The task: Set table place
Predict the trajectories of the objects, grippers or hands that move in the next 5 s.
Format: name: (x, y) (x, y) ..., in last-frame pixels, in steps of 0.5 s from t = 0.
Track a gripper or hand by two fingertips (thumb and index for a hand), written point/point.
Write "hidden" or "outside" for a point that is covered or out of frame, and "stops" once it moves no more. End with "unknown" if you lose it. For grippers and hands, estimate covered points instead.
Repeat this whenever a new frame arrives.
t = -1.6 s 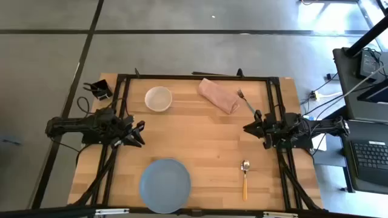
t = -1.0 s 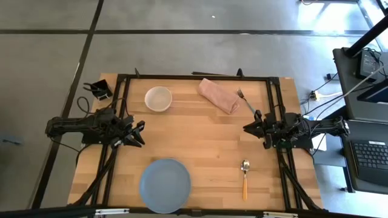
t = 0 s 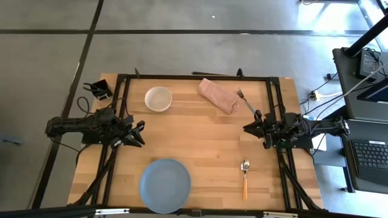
robot's left gripper: (144, 145)/(141, 147) (144, 145)/(141, 147) (145, 142)/(143, 145) (146, 121)/(144, 125) (121, 114)/(118, 118) (64, 101)/(60, 106) (65, 96)/(61, 101) (76, 92)/(73, 97) (91, 89)/(89, 93) stops
robot's right gripper: (244, 131)/(243, 128) (247, 123)/(246, 120) (281, 99)/(279, 97) (311, 97)/(310, 94) (302, 94)/(300, 89) (201, 118)/(201, 116) (178, 145)/(178, 143) (173, 156)/(173, 152) (178, 155)/(179, 150) (178, 162)/(180, 156) (177, 161)/(179, 155)

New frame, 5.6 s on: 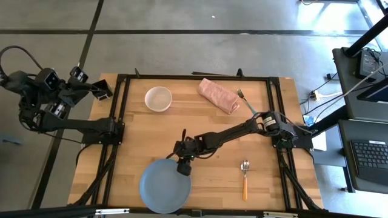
blue plate: (165, 185) (166, 185) (166, 185) (171, 184) (182, 173) (187, 147) (190, 149) (189, 150) stops
robot's left gripper: (92, 87)/(89, 91) (109, 113)/(107, 116) (110, 116)/(109, 119) (110, 116)/(109, 119) (111, 115)/(109, 118) (111, 114)/(110, 117) (112, 112)/(110, 115) (113, 109)/(111, 112) (113, 108)/(112, 111) (113, 108)/(112, 110) (113, 102)/(113, 105)
robot's right gripper: (177, 164)/(178, 158) (177, 164)/(179, 159) (177, 164)/(179, 159) (179, 162)/(179, 162) (188, 146)/(188, 146) (193, 125)/(193, 125) (197, 129)/(198, 129) (198, 132)/(198, 132) (200, 135)/(200, 134) (197, 136)/(200, 131) (198, 135)/(201, 130)

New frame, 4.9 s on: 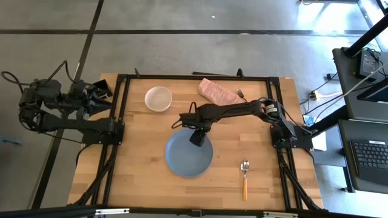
white bowl: (158, 99) (158, 99) (158, 99) (158, 99) (158, 99) (158, 98) (160, 98) (167, 105) (181, 130) (189, 146) (190, 148)
human hand: outside outside outside outside outside outside outside outside outside (57, 125)/(55, 130) (77, 73)/(74, 78)
robot's left gripper: (113, 105)/(113, 107) (132, 112)/(132, 114) (153, 108)/(155, 111) (167, 106)/(170, 110) (168, 103)/(171, 107) (169, 106)/(169, 107) (170, 107)/(170, 107) (172, 124)/(172, 124) (179, 155)/(179, 155) (189, 166)/(189, 166) (190, 164)/(190, 164)
robot's right gripper: (200, 135)/(203, 130) (182, 133)/(185, 128) (185, 133)/(187, 127) (187, 141)/(189, 135) (188, 144)/(189, 138) (188, 144)/(189, 138) (190, 146)/(191, 140) (206, 148)/(205, 141) (221, 143)/(223, 135) stops

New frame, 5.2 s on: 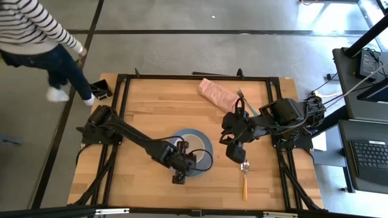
human hand: (85, 52)/(81, 58) (89, 42)/(85, 47) outside outside outside outside outside outside outside outside outside
robot's left gripper: (190, 165)/(190, 165) (190, 164)/(190, 165) (192, 162)/(192, 166) (194, 151)/(195, 156) (196, 131)/(198, 136) (195, 119)/(196, 124) (192, 115)/(194, 118) (190, 111)/(191, 115) (185, 111)/(187, 115) (185, 109)/(187, 112) (185, 108)/(187, 111)
robot's right gripper: (220, 143)/(222, 135) (220, 143)/(222, 135) (220, 143)/(222, 136) (224, 136)/(226, 128) (244, 115)/(247, 110) (254, 115)/(260, 110) (248, 114)/(256, 110) (243, 103)/(251, 100) (244, 103)/(252, 100) (241, 104)/(249, 101) (242, 103)/(247, 101)

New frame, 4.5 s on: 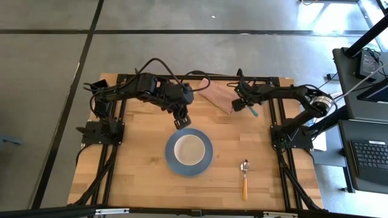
fork with teal handle: (247, 103) (246, 103) (246, 103) (246, 105) (242, 113) (235, 126) (228, 139) (225, 148) (225, 152) (224, 157) (224, 159)
robot's left gripper: (185, 109)/(187, 112) (185, 108)/(187, 111) (185, 108)/(187, 111) (185, 108)/(187, 111) (185, 109)/(187, 112) (185, 110)/(187, 113) (185, 111)/(187, 115) (185, 116)/(186, 119) stops
robot's right gripper: (241, 104)/(249, 101) (242, 103)/(247, 101) (245, 102)/(245, 101) (247, 103)/(247, 103) (241, 105)/(241, 105) (234, 107)/(235, 107) (227, 130)/(227, 130) (227, 151)/(227, 151) (224, 156)/(225, 156) stops

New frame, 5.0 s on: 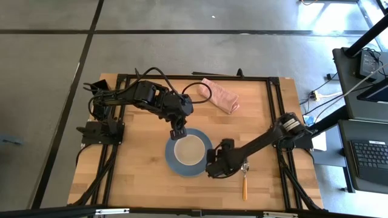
spoon with orange handle: (245, 179) (245, 179) (245, 179) (245, 179) (245, 179) (244, 176) (236, 170) (218, 159) (205, 152) (200, 152) (196, 153)
robot's left gripper: (185, 118)/(186, 122) (185, 119)/(186, 122) (184, 119)/(186, 123) (184, 119)/(186, 123) (184, 119)/(186, 123) (184, 119)/(186, 123) (185, 118)/(186, 121) (183, 117)/(184, 120) (164, 94)/(165, 98) (158, 82)/(159, 86) (158, 81)/(159, 85)
robot's right gripper: (223, 154)/(226, 154) (233, 167)/(237, 167) (248, 183)/(252, 183) (245, 181)/(249, 181) (243, 179)/(247, 178) (241, 172)/(243, 172) (237, 169)/(239, 168) (216, 158)/(218, 158) (204, 147)/(206, 147) (200, 161)/(201, 160) (195, 158)/(197, 157)

